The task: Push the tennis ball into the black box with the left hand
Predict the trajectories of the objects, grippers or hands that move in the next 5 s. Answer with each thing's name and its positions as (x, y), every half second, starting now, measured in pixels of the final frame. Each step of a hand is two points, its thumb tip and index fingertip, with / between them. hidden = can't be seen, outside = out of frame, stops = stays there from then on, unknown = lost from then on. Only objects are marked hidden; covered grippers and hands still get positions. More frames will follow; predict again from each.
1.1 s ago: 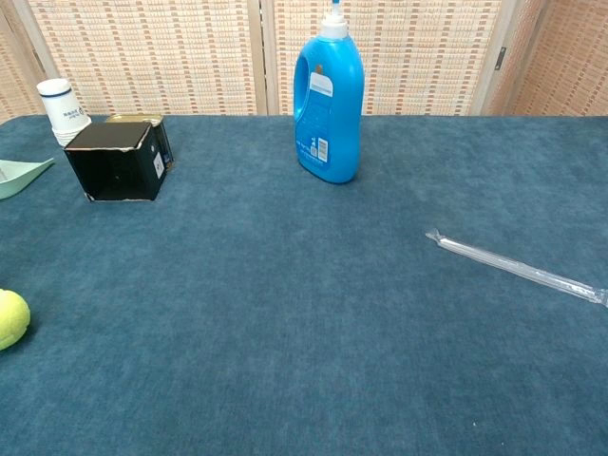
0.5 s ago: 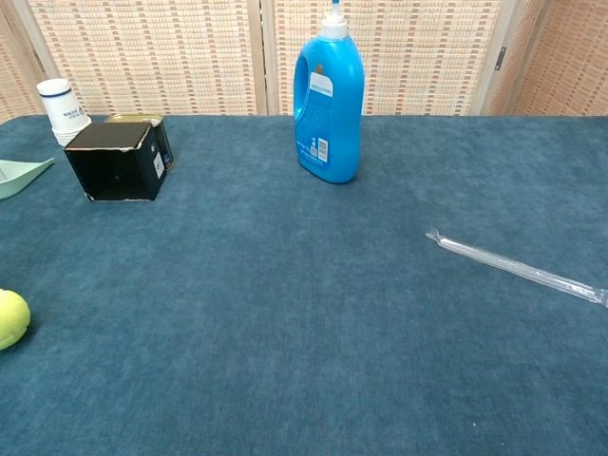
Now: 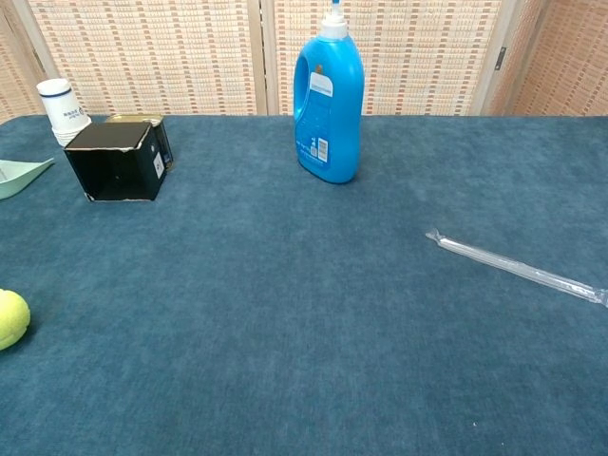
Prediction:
yellow tennis ball: (0, 320) (0, 320) (2, 315) (14, 299) (33, 275) (53, 251) (63, 237) (75, 219) (106, 185) (108, 181) (114, 167)
left robot hand: outside outside outside outside (65, 316)/(34, 325) (71, 290)/(43, 298) (75, 272)/(48, 280) (91, 247)/(67, 255) (140, 242)/(116, 244) (153, 216)/(146, 172) (148, 219)/(143, 173)

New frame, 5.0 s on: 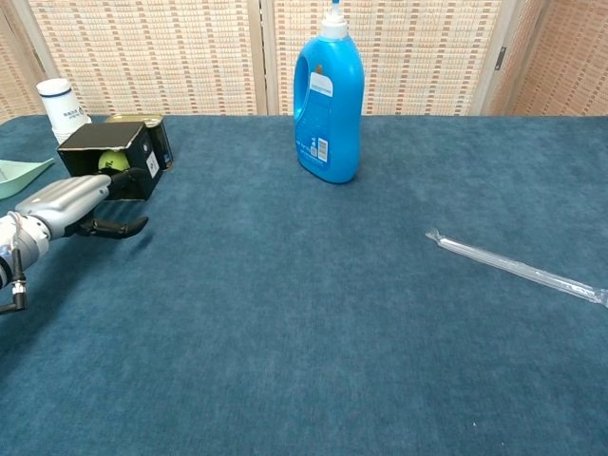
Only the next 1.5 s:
left robot hand: (148, 219)/(143, 173) (151, 223)/(149, 176) (145, 225)/(146, 178) (133, 227)/(135, 181)

